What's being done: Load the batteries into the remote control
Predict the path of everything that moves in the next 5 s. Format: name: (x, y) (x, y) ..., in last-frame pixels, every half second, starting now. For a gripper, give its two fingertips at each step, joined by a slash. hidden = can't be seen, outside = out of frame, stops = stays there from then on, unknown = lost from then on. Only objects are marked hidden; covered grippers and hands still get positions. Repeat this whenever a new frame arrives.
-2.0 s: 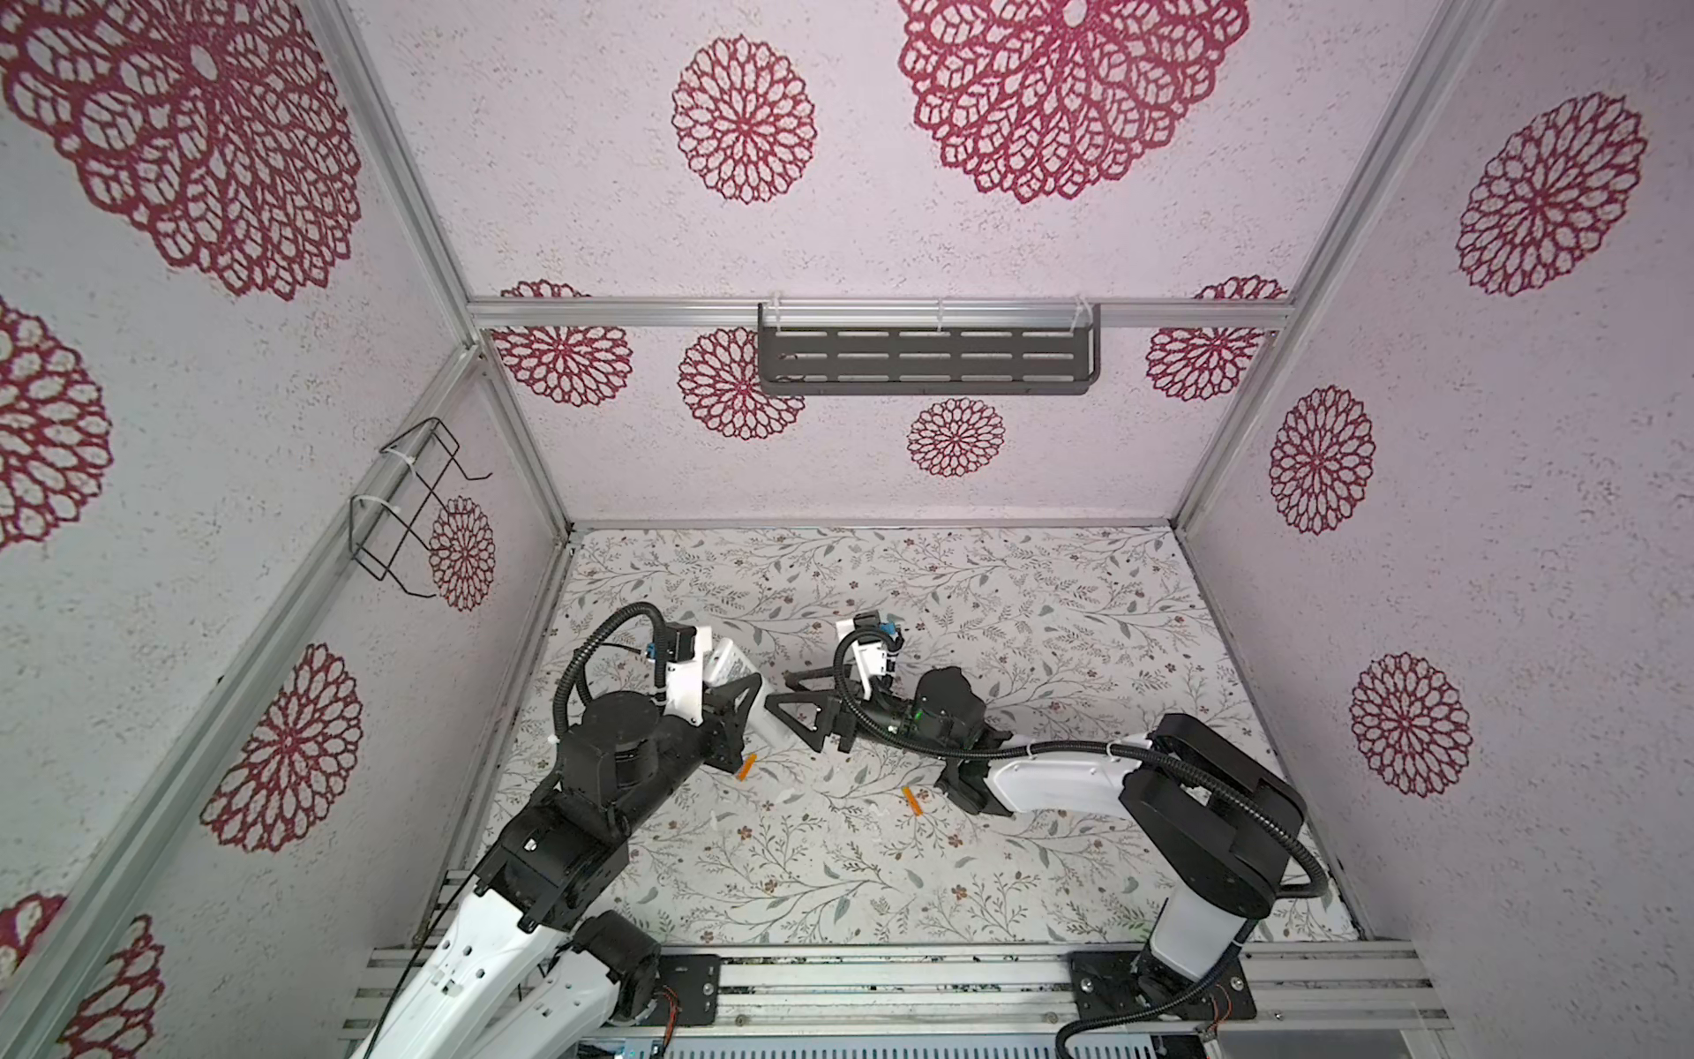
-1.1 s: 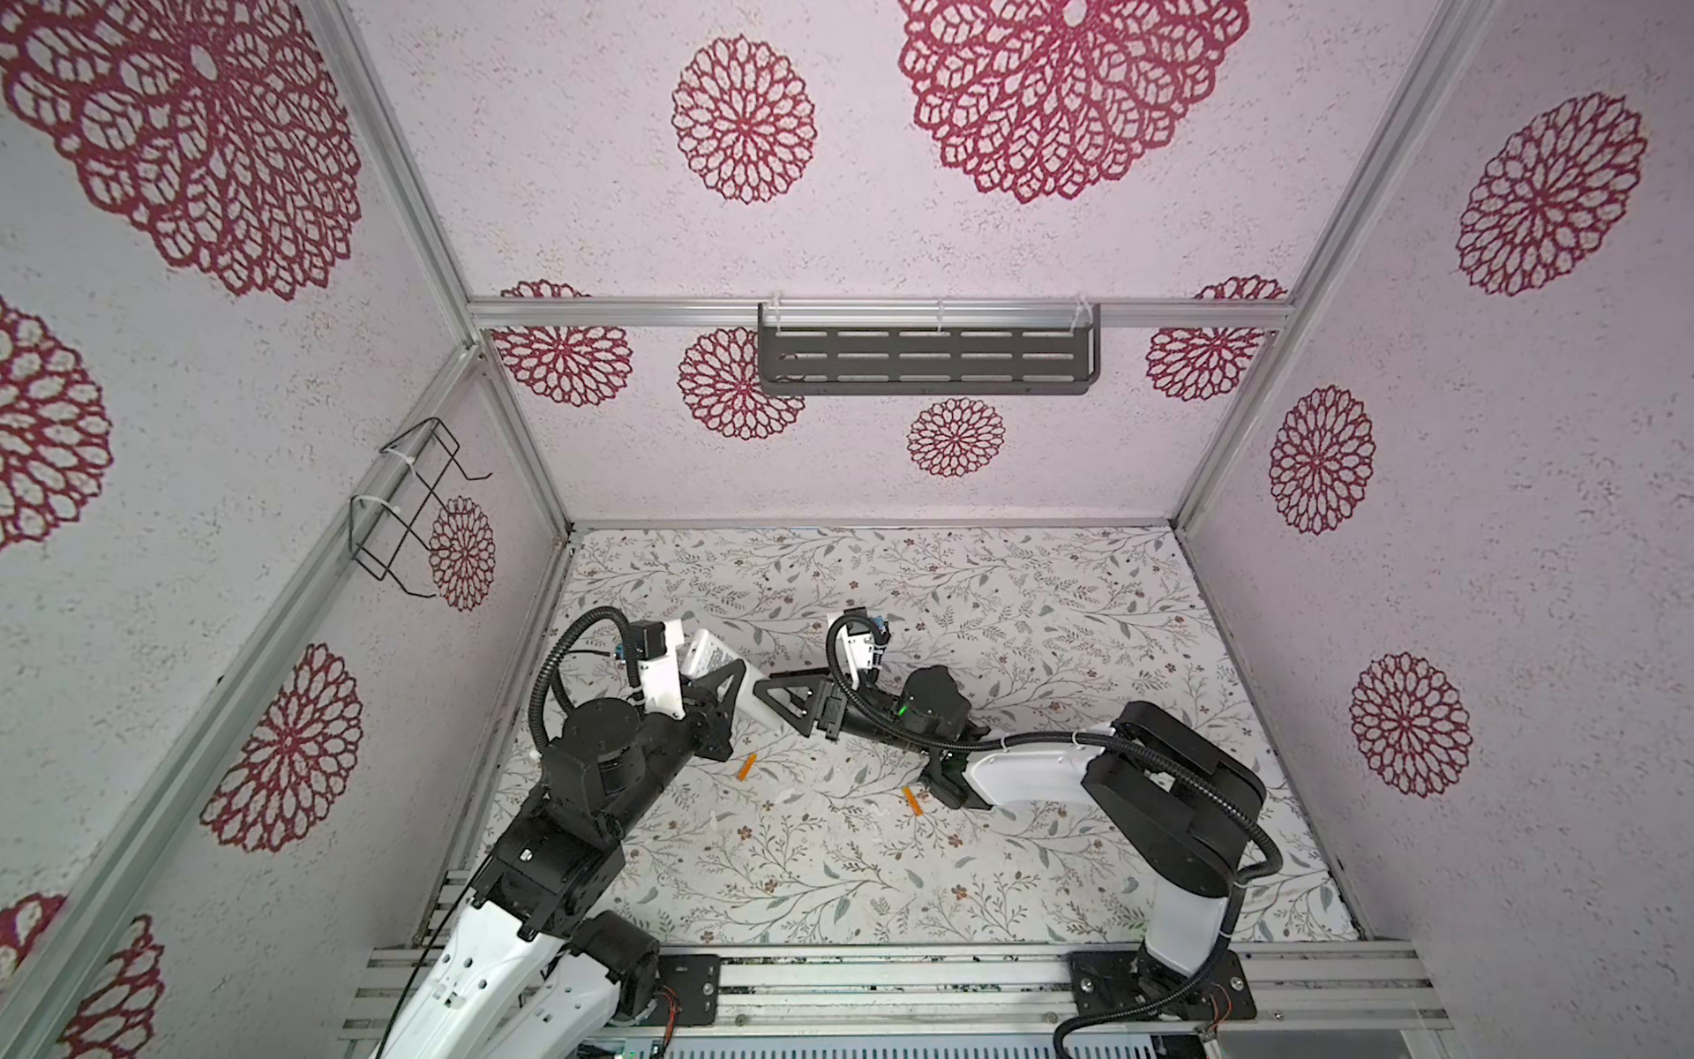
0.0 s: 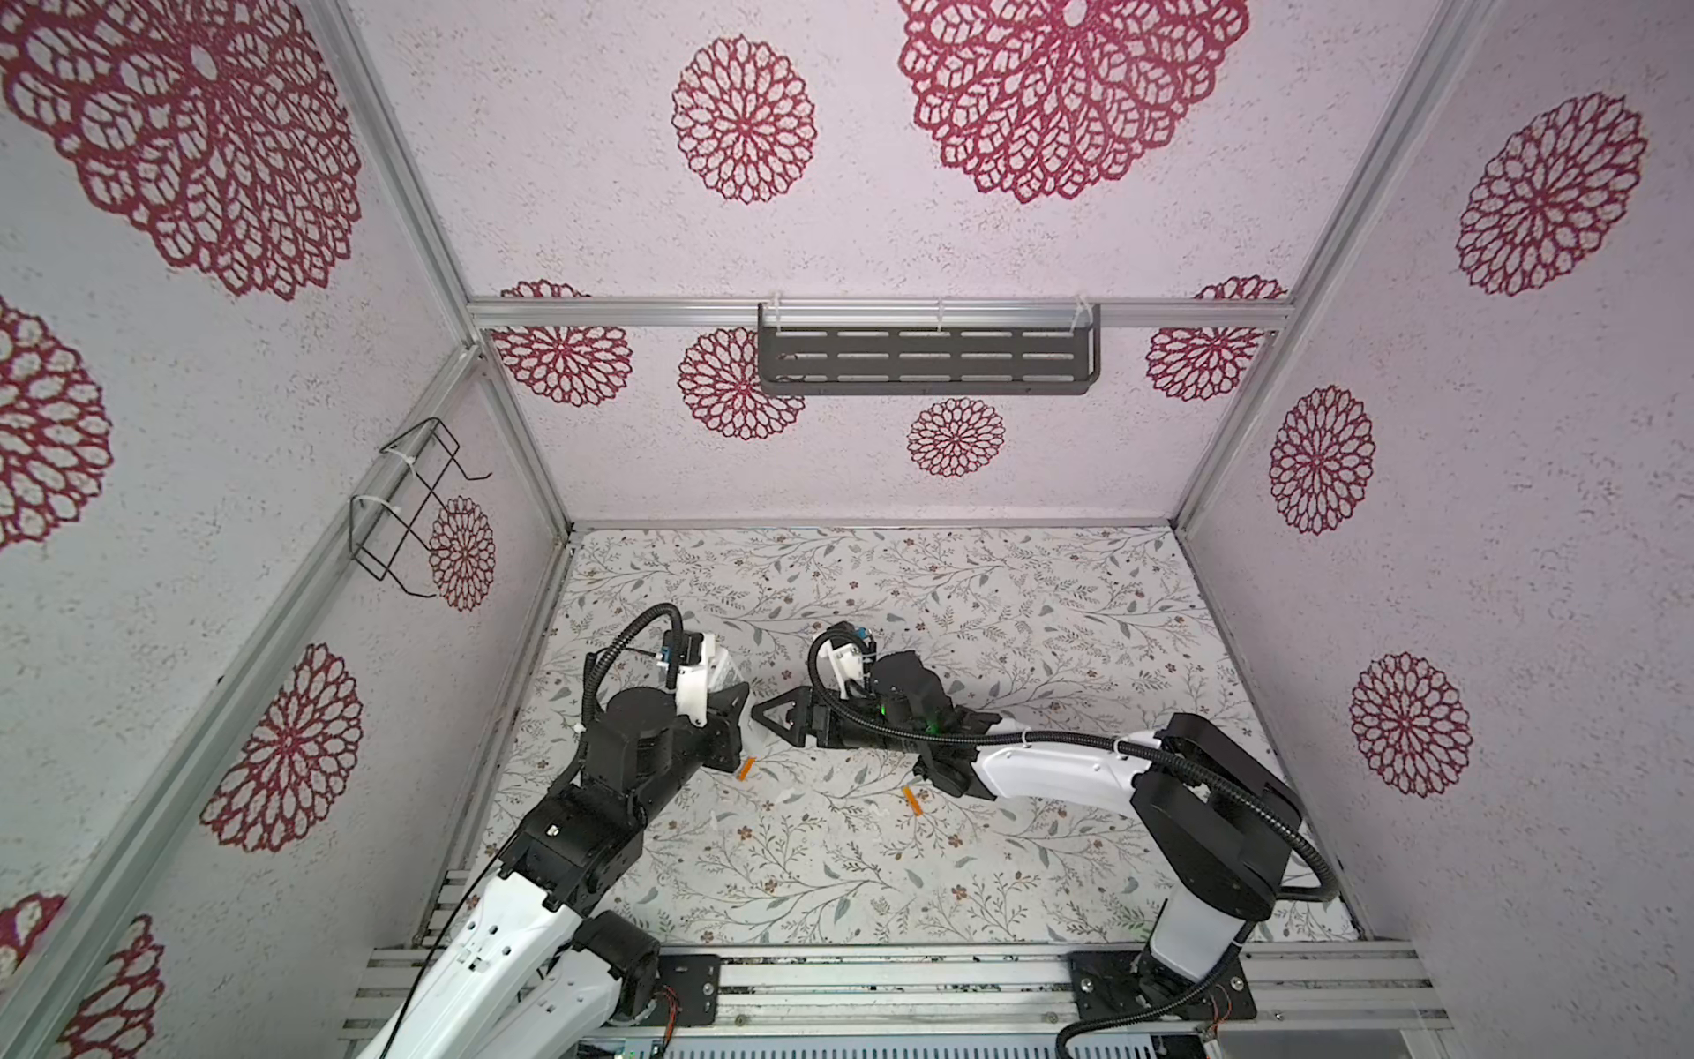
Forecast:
white remote control: (733, 696) (738, 699) (741, 699) (741, 694) (742, 691) (747, 694) (765, 710) (783, 725) (789, 739) (778, 752) (778, 752)
robot's left gripper: (735, 686)/(748, 688) (738, 687)/(751, 690) (739, 686)/(752, 689) (733, 685)/(747, 688) (737, 669)/(750, 672) (738, 672)/(751, 675) (763, 698)/(774, 704) (778, 704)/(788, 709) (783, 715)/(792, 718) (773, 729)/(783, 732) (773, 729)/(783, 732)
robot's right gripper: (757, 710)/(789, 714) (761, 711)/(794, 714) (765, 711)/(798, 712) (775, 700)/(810, 703) (783, 707)/(822, 709) (818, 729)/(863, 726) (891, 779)/(936, 765) (922, 806)/(968, 785) (916, 807)/(947, 791) (908, 815)/(928, 803) (912, 814)/(924, 807)

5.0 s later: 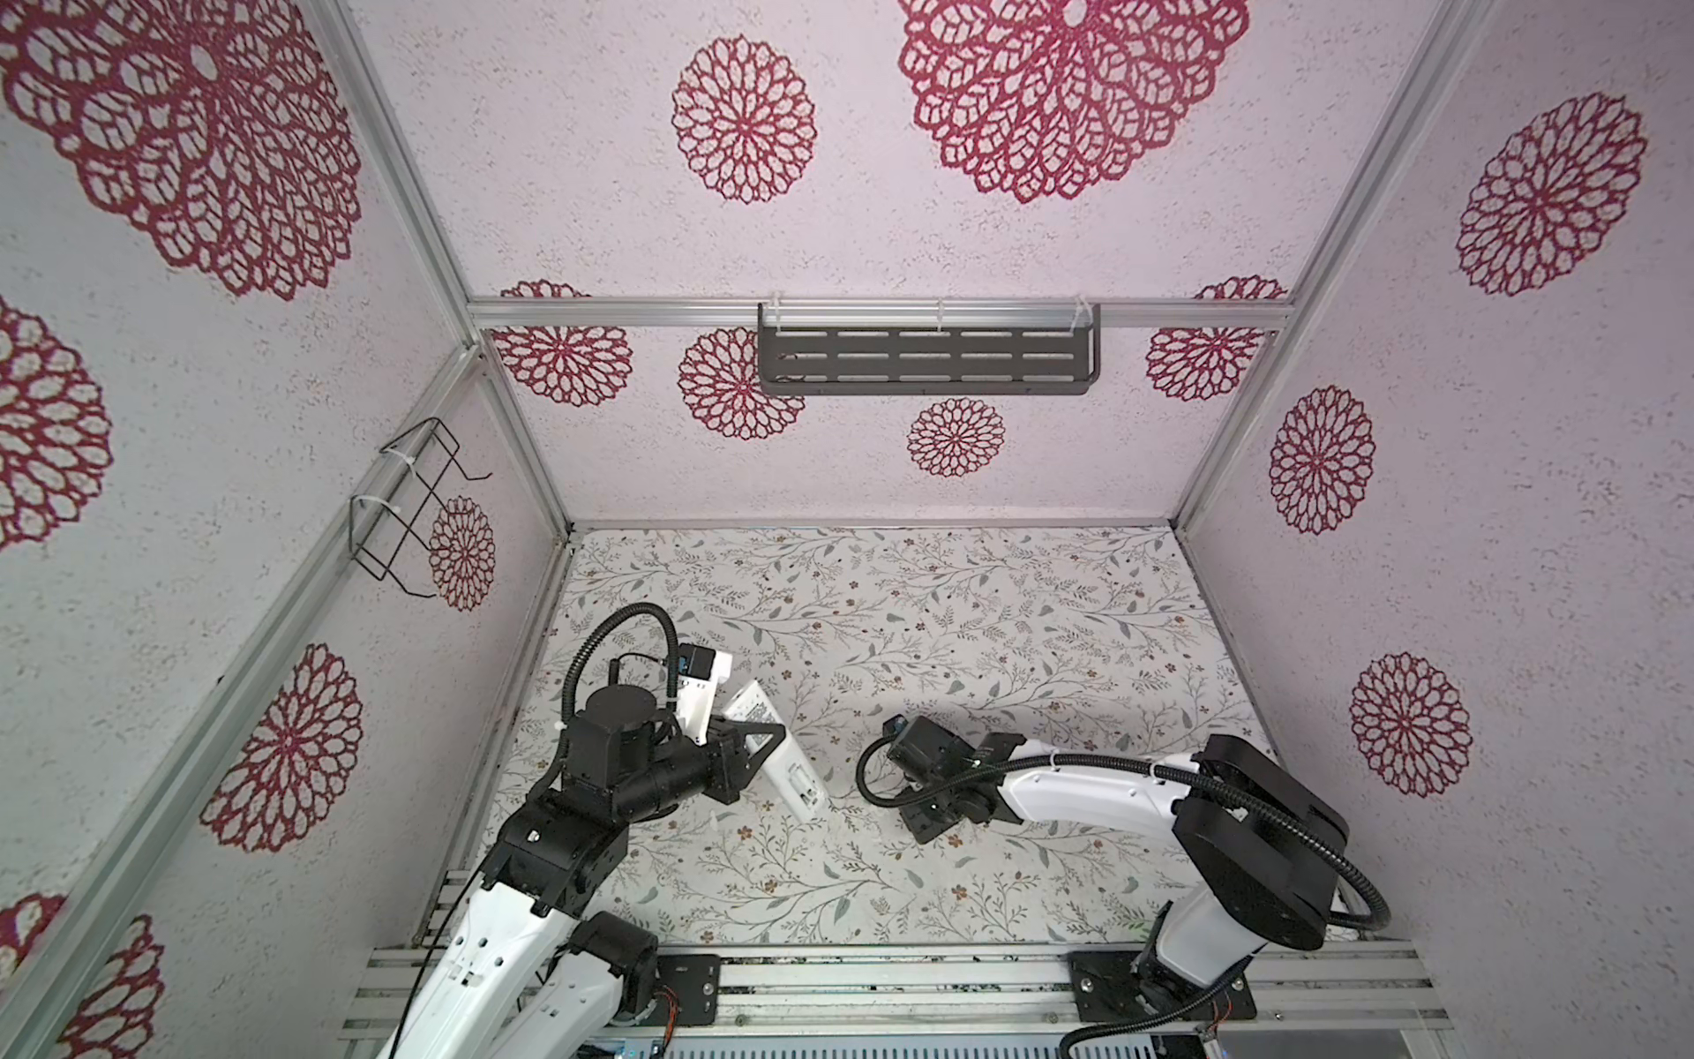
white remote control: (778, 752) (778, 752) (788, 747) (805, 749) (814, 747) (810, 748) stops
robot's left gripper: (773, 729)/(783, 732) (773, 729)/(783, 732) (779, 722)/(789, 723) (798, 726)/(806, 725) (810, 722)/(816, 722) (807, 725)/(815, 725) (795, 728)/(803, 727) stops
robot's right gripper: (912, 814)/(924, 807) (910, 809)/(917, 805) (909, 799)/(914, 796) (909, 790)/(914, 786) (881, 791)/(885, 787) (877, 781)/(883, 775) (939, 807)/(955, 799) (942, 814)/(964, 806) (940, 814)/(958, 809) (944, 810)/(952, 807) (938, 802)/(943, 800)

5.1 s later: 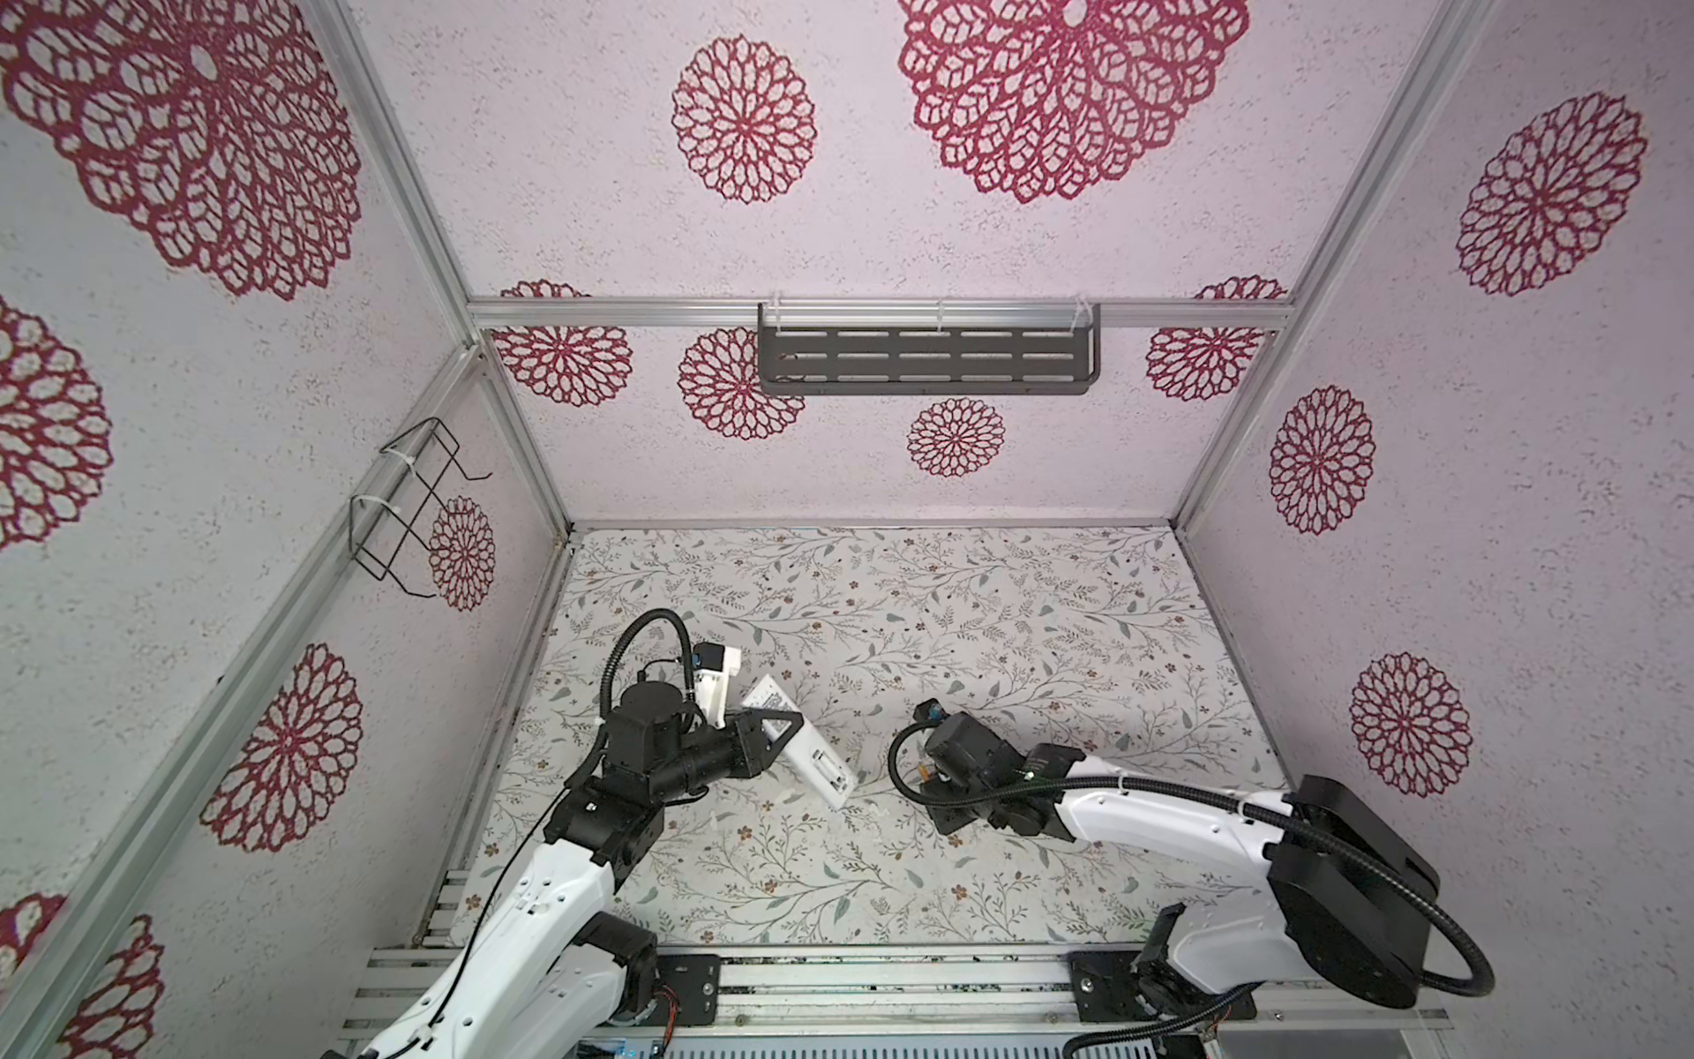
white remote control: (799, 741) (805, 744) (807, 747) (803, 745) (798, 740) (792, 735) (782, 728) (773, 721) (771, 727) (777, 732) (790, 737)
orange battery: (924, 773) (879, 773) (858, 775) (845, 780) (846, 775) (840, 768) (832, 759) (826, 750) (824, 759) stops
robot's right gripper: (930, 794)/(936, 792) (891, 792)/(895, 787) (862, 789)/(865, 784) (856, 796)/(860, 791) (853, 783)/(857, 778) (848, 778)/(852, 773) (838, 767)/(842, 762) (832, 759)/(836, 754) (830, 766)/(841, 753) (825, 780)/(843, 755) (844, 778)/(869, 737)

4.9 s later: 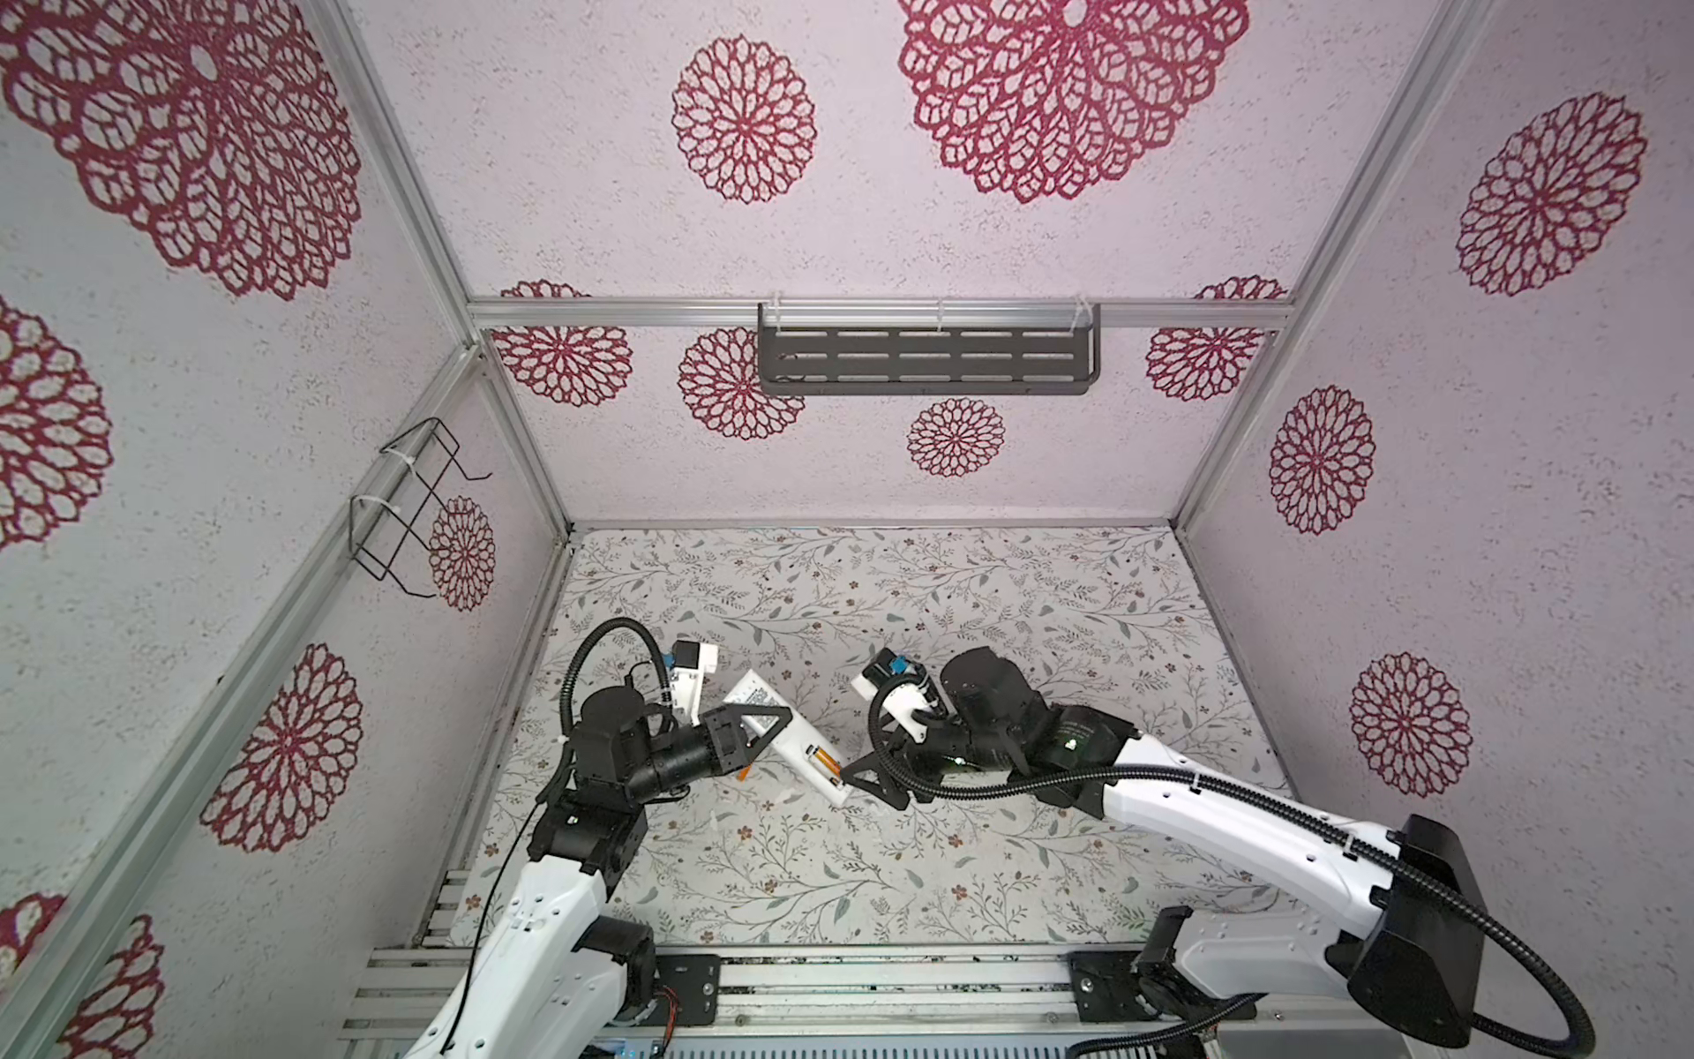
white remote control: (789, 736) (793, 740) (797, 744) (797, 744) (787, 734) (721, 737) (661, 735) hidden hidden hidden hidden
orange battery: (823, 762) (826, 767) (829, 770) (829, 770) (821, 761) (748, 758) (679, 759) hidden hidden hidden hidden
robot's left gripper: (785, 717)/(789, 715) (792, 721)/(797, 720) (795, 722)/(798, 721) (794, 721)/(798, 721) (785, 712)/(790, 711) (720, 702)/(732, 700) (646, 714)/(660, 711) (622, 710)/(637, 706) stops
robot's right gripper: (842, 777)/(868, 736) (840, 787)/(858, 748) (840, 786)/(850, 763) (841, 782)/(845, 771) (841, 781)/(855, 752) (837, 764)/(879, 725) (759, 766)/(810, 736) (752, 768)/(791, 742) (780, 804)/(793, 744) (781, 803)/(763, 744) (769, 787)/(748, 738)

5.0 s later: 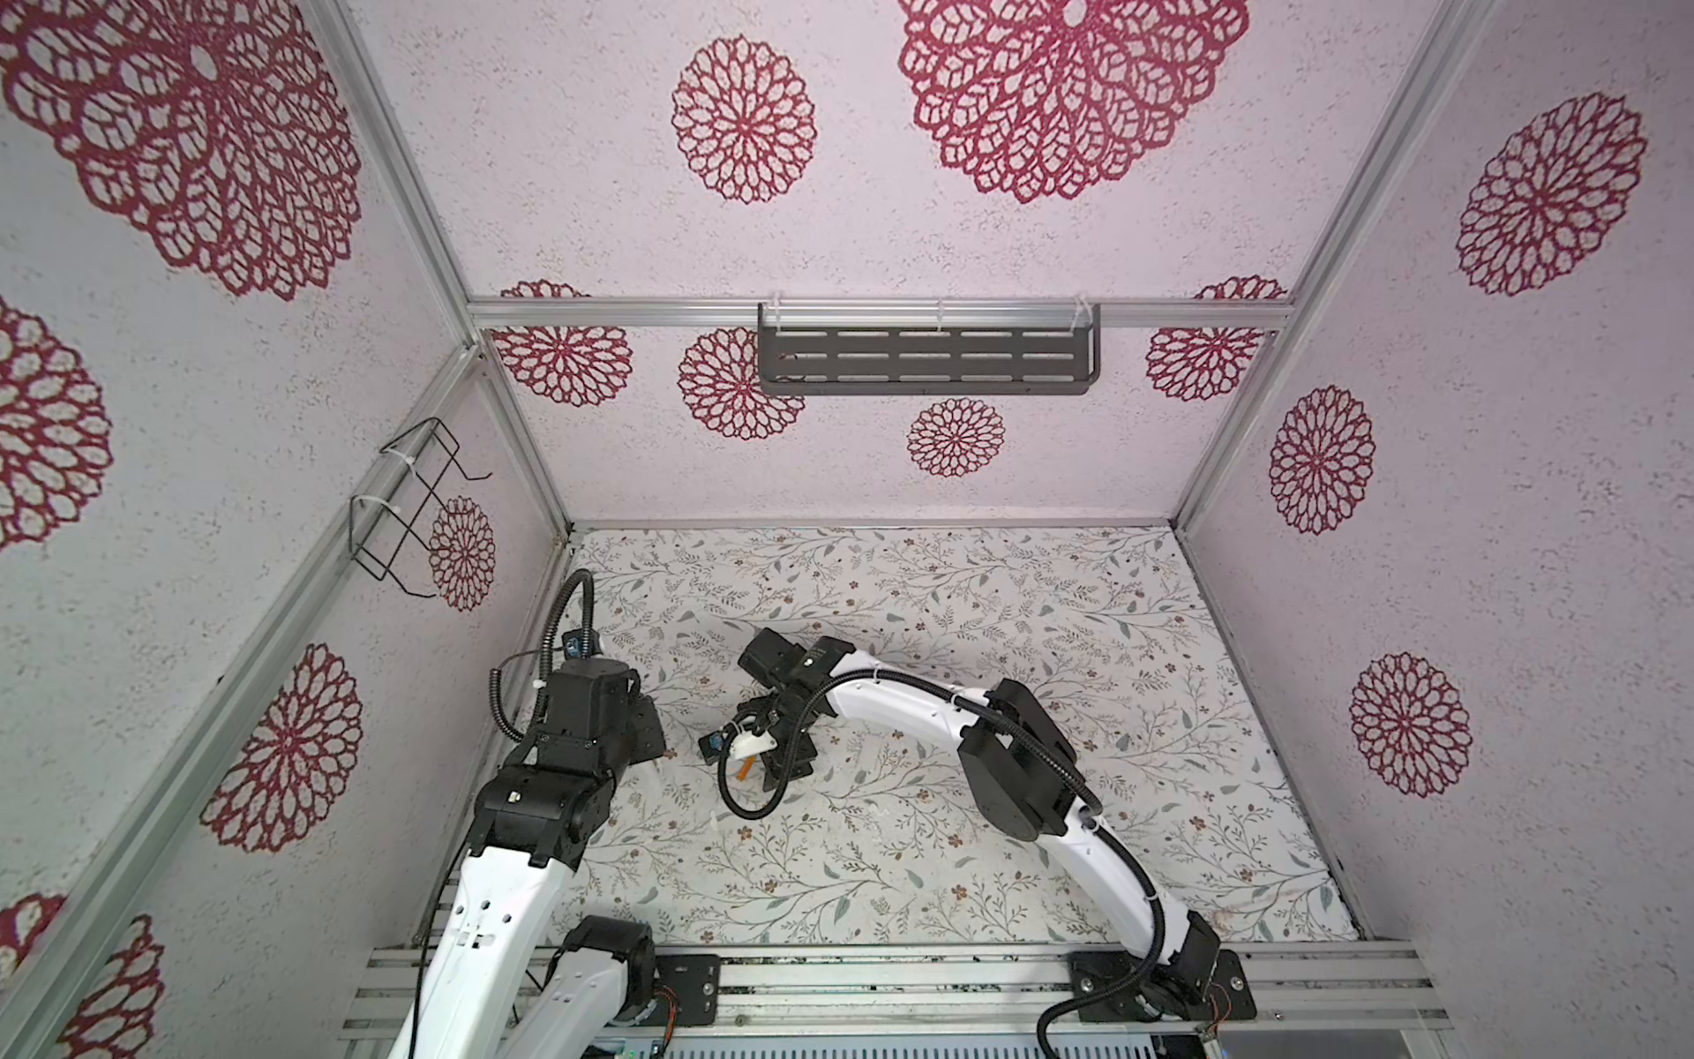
orange battery: (746, 765) (746, 765) (744, 770) (742, 775) (773, 793) hidden hidden hidden hidden hidden hidden
robot's left gripper: (619, 712)/(634, 708) (617, 714)/(632, 709) (617, 713)/(632, 709) (617, 713)/(631, 709) (617, 714)/(632, 709) (656, 708)/(670, 705) (727, 677)/(737, 676) (750, 663)/(759, 664) stops
robot's right gripper: (768, 786)/(748, 738) (757, 777)/(743, 747) (755, 779)/(746, 761) (753, 780)/(750, 772) (782, 800)/(781, 794) (847, 786)/(850, 781) (914, 765)/(919, 761) (960, 775)/(966, 774) (971, 789)/(979, 789) (962, 787)/(983, 786) (950, 779)/(972, 777)

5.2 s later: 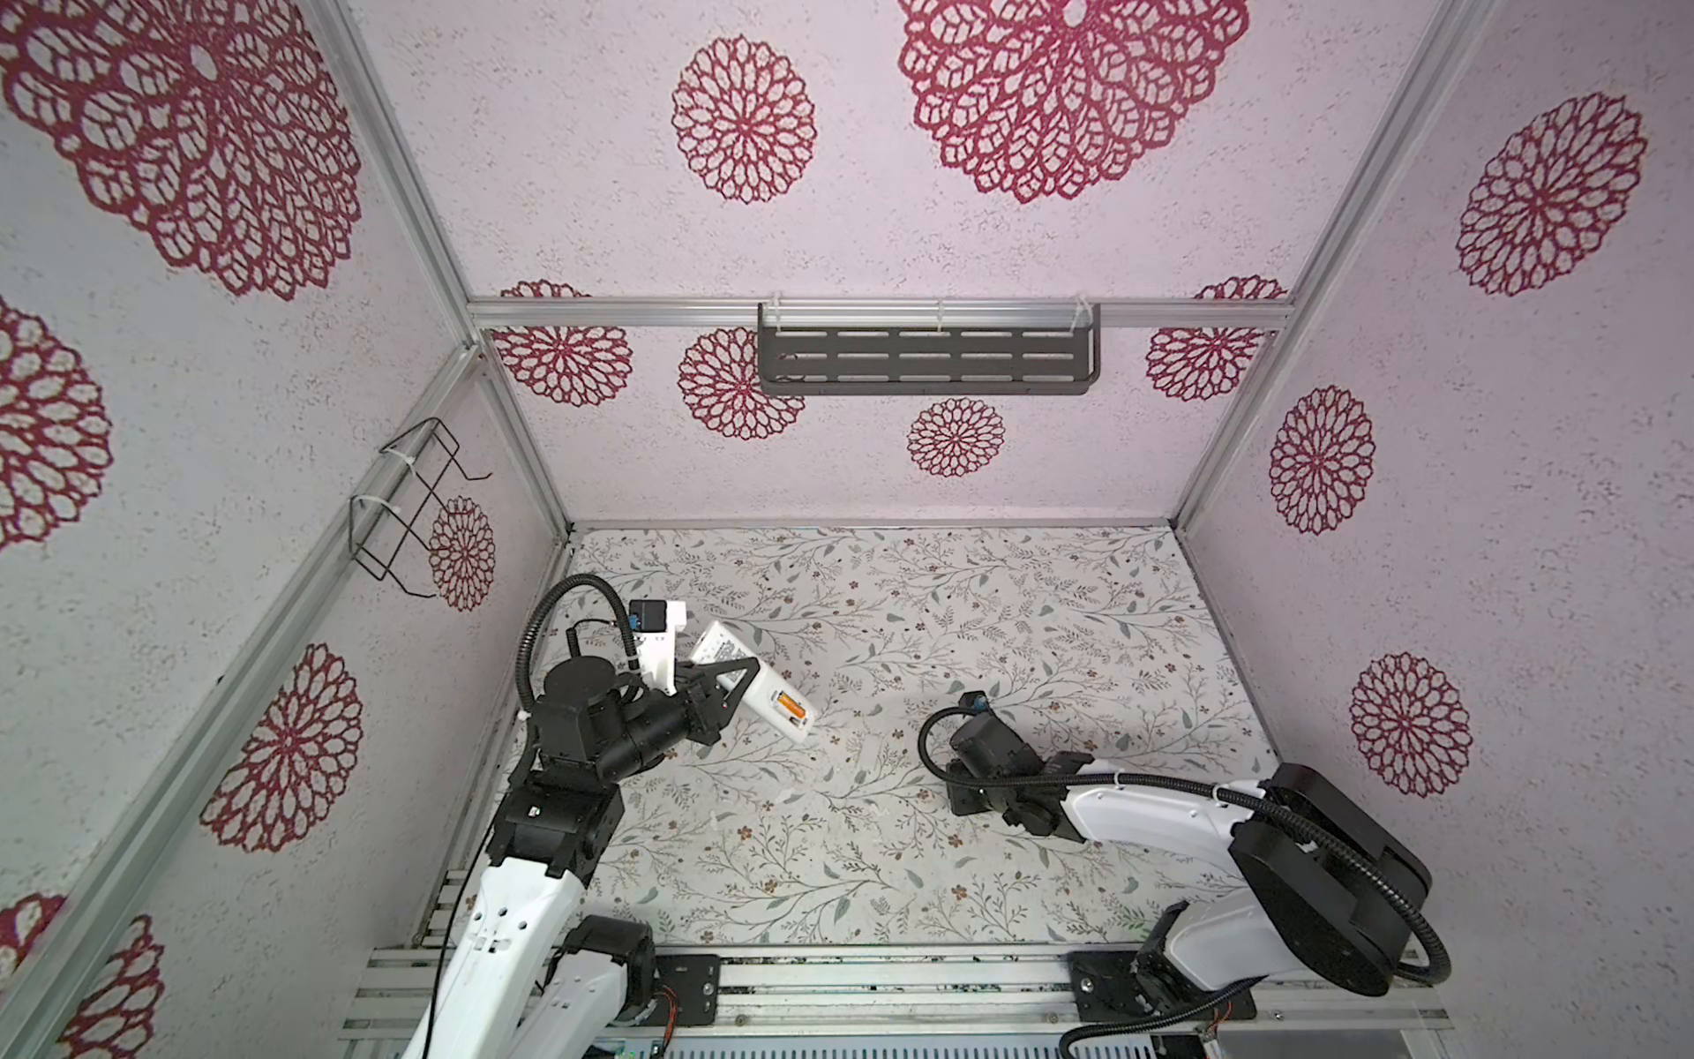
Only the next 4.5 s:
white remote control: (754, 680) (765, 690) (776, 699) (791, 718) (804, 729) (811, 733) (807, 728) (803, 727) stops
orange battery: (789, 704) (798, 716) (807, 728) (826, 748) (841, 766) (850, 776) hidden hidden hidden hidden
robot's left gripper: (748, 663)/(757, 664) (747, 663)/(756, 665) (767, 682)/(775, 683) (789, 699)/(796, 699) (804, 710)/(809, 710) (808, 707)/(812, 707) (808, 703)/(810, 703) stops
robot's right gripper: (952, 778)/(969, 775) (956, 778)/(965, 776) (956, 771)/(962, 769) (919, 723)/(923, 719) (866, 723)/(868, 717) (821, 758)/(823, 751) stops

